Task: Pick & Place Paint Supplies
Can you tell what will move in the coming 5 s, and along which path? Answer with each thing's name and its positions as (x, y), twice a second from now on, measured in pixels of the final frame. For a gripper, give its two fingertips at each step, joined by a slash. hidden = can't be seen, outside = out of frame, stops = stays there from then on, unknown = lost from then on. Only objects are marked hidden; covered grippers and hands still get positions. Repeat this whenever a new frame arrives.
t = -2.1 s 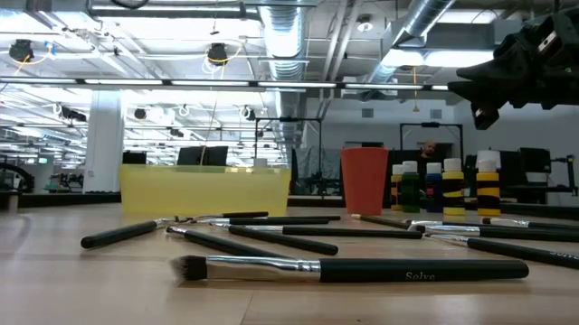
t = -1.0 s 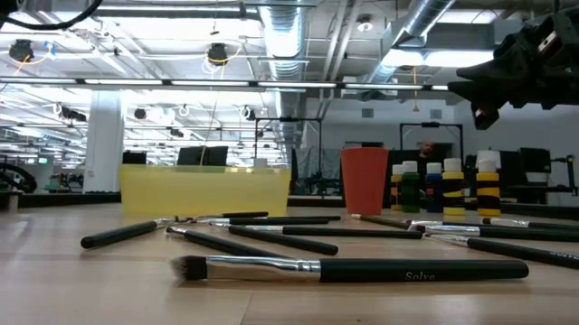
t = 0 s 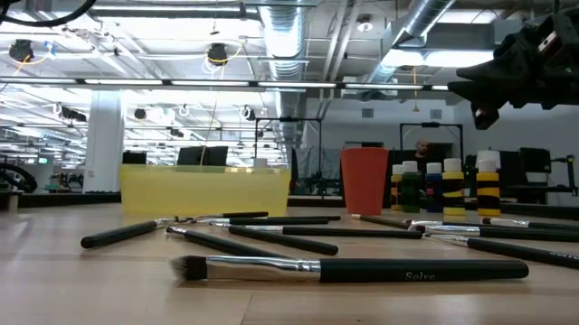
purple paint bottle: hidden hidden hidden hidden hidden hidden hidden (104, 74) (153, 85) (185, 112) (183, 144)
robot's left gripper: outside outside outside outside outside outside outside (34, 41)/(37, 29) (159, 38)/(167, 30) (181, 96)/(188, 93) (184, 112)/(191, 111)

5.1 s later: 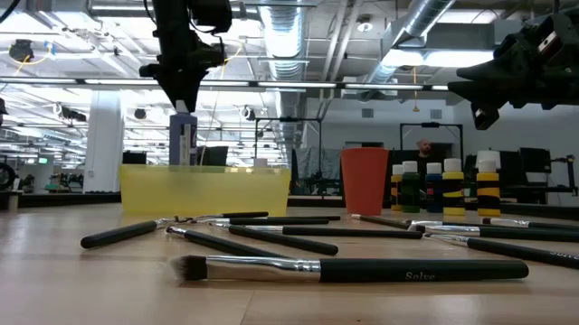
purple paint bottle: (183, 150) (180, 159) (178, 167) stops
robot's left gripper: (184, 113)/(192, 113) (182, 122)/(189, 122) (180, 131)/(187, 131) (180, 131)/(190, 131) (179, 129)/(193, 130) (182, 89)/(191, 80) outside outside outside outside outside

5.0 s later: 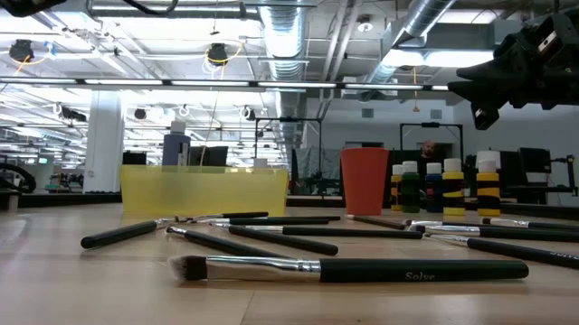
pink paint bottle: hidden hidden hidden hidden hidden (124, 85) (186, 86) (172, 117) (166, 131) (161, 143) (164, 150)
robot's left gripper: outside outside outside outside (12, 16)/outside (149, 22)/(143, 8) (184, 45)/(188, 38) (172, 81)/(177, 79) (166, 99)/(173, 98) (165, 103)/(173, 101) (172, 111)/(180, 110)

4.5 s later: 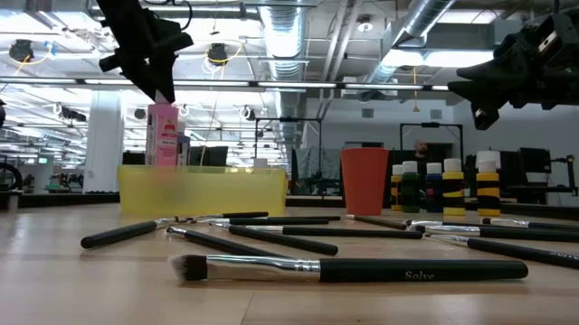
pink paint bottle: (161, 144) (164, 151) (167, 158) (169, 161) (169, 165) stops
robot's left gripper: (166, 103)/(173, 102) (173, 112)/(180, 112) (170, 119)/(179, 119) (173, 119)/(181, 119) (170, 125)/(179, 125) (168, 125)/(181, 125) (167, 110)/(183, 103) outside outside outside outside

